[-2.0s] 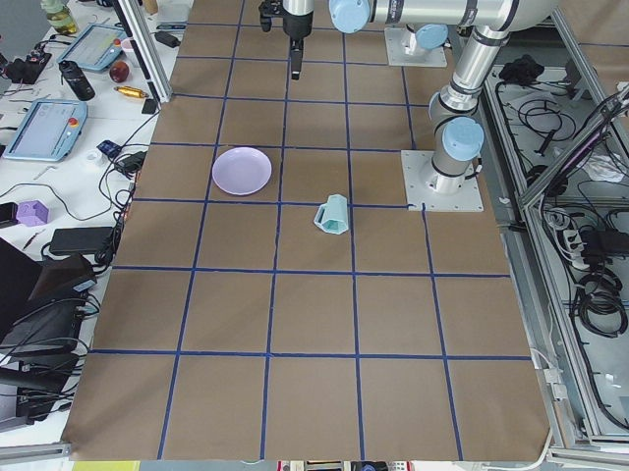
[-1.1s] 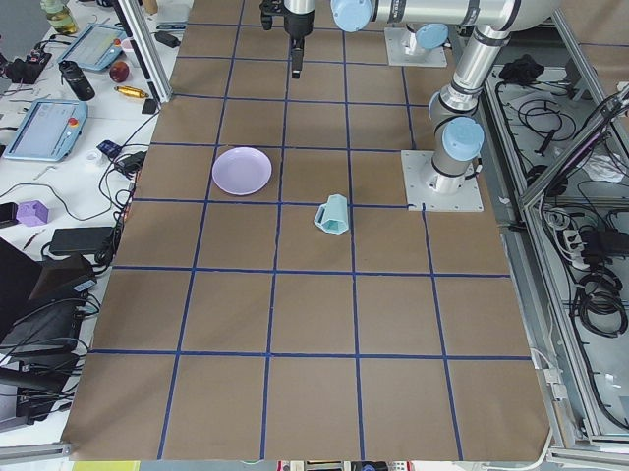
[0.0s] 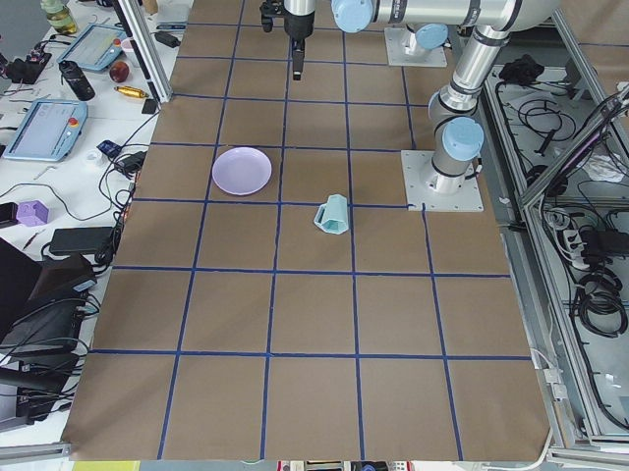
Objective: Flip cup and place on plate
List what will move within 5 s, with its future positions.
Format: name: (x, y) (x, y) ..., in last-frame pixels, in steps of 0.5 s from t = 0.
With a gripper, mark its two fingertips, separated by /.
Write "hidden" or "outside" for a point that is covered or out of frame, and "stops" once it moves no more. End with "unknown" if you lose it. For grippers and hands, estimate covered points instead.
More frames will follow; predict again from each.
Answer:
light teal faceted cup: (332, 215) (332, 215) (332, 215) (332, 215) (332, 215) (332, 215) (332, 215) (332, 213) (332, 209) hidden (300, 165)
black two-finger gripper: (297, 80)/(298, 71) (301, 101)/(302, 90) (314, 149)/(315, 136) (327, 196)/(328, 183) (330, 234)/(331, 220) (331, 235)/(331, 221) (332, 228)/(332, 215) (332, 222)/(332, 213) (331, 213)/(331, 207) (323, 197)/(323, 191) (298, 166)/(299, 161)

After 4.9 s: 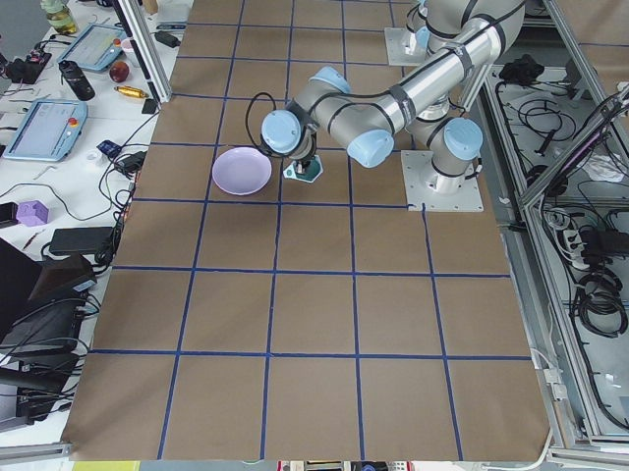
light teal faceted cup: (304, 168) (286, 159) (265, 158) (244, 157) (241, 160) stops
black two-finger gripper: (302, 170)/(303, 164) (284, 158)/(285, 153) (264, 155)/(266, 151) (244, 153)/(247, 148) (241, 156)/(244, 151) (237, 158)/(242, 152) (238, 160)/(247, 152) (250, 142)/(260, 132) (268, 110)/(278, 97) (282, 86)/(290, 72) (286, 78)/(291, 66)

